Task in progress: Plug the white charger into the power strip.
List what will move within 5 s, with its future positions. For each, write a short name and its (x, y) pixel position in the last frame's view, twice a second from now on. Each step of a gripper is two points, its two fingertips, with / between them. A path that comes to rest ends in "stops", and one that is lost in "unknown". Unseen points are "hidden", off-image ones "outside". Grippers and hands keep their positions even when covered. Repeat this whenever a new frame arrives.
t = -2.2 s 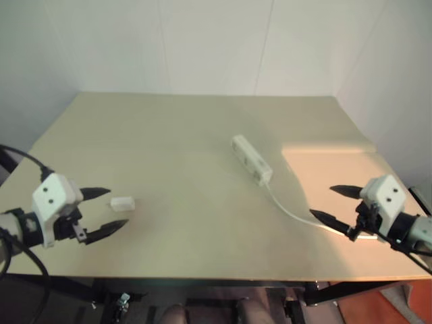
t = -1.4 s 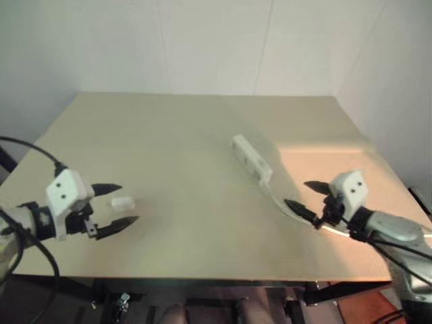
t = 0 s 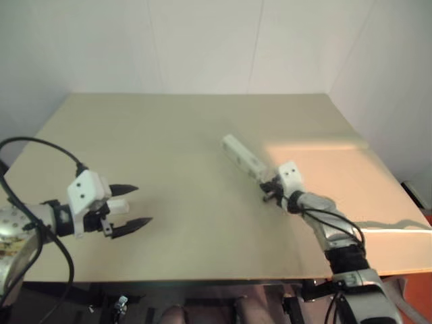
white power strip: (244, 159) (223, 165) (216, 180) (217, 181) (217, 181) (217, 181) (215, 183) (212, 185) (212, 187) (210, 190) (205, 198)
left gripper: (139, 188)/(153, 217) (140, 186)/(154, 215) (140, 186)/(154, 216) (142, 182)/(155, 213) (143, 178)/(156, 209) (144, 178)/(156, 209) (142, 179)/(155, 209) (140, 180)/(152, 210) (138, 180)/(150, 211) (137, 179)/(149, 210) (134, 173)/(145, 206)
right gripper: (263, 182)/(259, 184) (251, 176)/(248, 179) (248, 185)/(243, 201) (257, 174)/(244, 192) (248, 178)/(232, 192) (239, 180)/(222, 193) (236, 181)/(219, 195) (234, 183)/(216, 198) (234, 185)/(217, 201) (233, 187)/(217, 204) (229, 193)/(216, 212)

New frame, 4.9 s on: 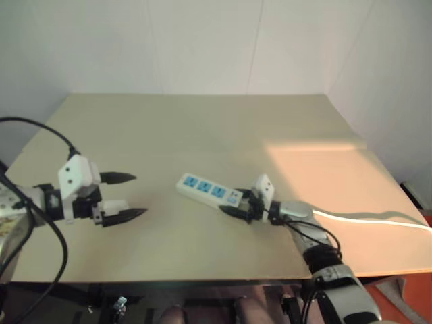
white power strip: (209, 192) (200, 208) (197, 214) stops
left gripper: (136, 178)/(148, 209) (127, 176)/(133, 207) (120, 188)/(117, 215) (110, 198)/(103, 225) (116, 198)/(109, 224) (121, 199)/(116, 223) (125, 202)/(122, 219) (127, 205)/(126, 215) (126, 204)/(125, 219) (125, 203)/(123, 222) (124, 201)/(121, 225)
right gripper: (232, 189)/(218, 207) (225, 200)/(213, 221) (223, 204)/(212, 227) stops

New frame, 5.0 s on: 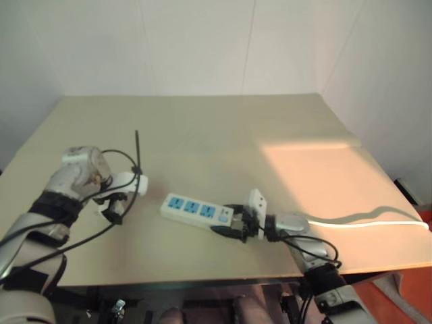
white power strip: (197, 212) (197, 212) (202, 212) (198, 220) (194, 228) stops
white charger: (110, 209) (109, 210) (178, 185) (196, 192) (206, 205) (207, 211) (207, 217) (207, 221) (207, 223) (204, 225) (202, 226)
left gripper: (124, 201)/(121, 225) (124, 207)/(122, 217) (188, 180)/(187, 190) (208, 184)/(207, 195) (217, 194)/(217, 207) (218, 201)/(217, 213) (218, 207)/(218, 218) (217, 211)/(217, 223) (217, 213)/(217, 224) (212, 215)/(213, 227) (206, 217)/(209, 230)
right gripper: (222, 205)/(210, 227) (222, 205)/(210, 227) (227, 205)/(215, 227) (222, 210)/(214, 235) (217, 214)/(212, 241) stops

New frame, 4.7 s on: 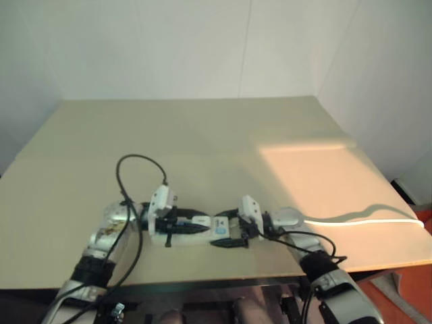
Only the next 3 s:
white power strip: (191, 230) (191, 230) (192, 230) (197, 229) (203, 227) stops
white charger: (201, 225) (202, 226) (203, 226) (209, 225) (215, 223) stops
left gripper: (209, 216)/(211, 228) (205, 217)/(208, 232) (202, 215)/(205, 237) (192, 204)/(192, 234) (162, 195)/(164, 227) (129, 210)/(135, 243) (117, 215)/(123, 250)
right gripper: (215, 215)/(209, 243) (215, 215)/(209, 243) (216, 215)/(210, 243) (226, 216)/(223, 243) (262, 213)/(259, 239) (301, 208)/(293, 234) (313, 206)/(303, 232)

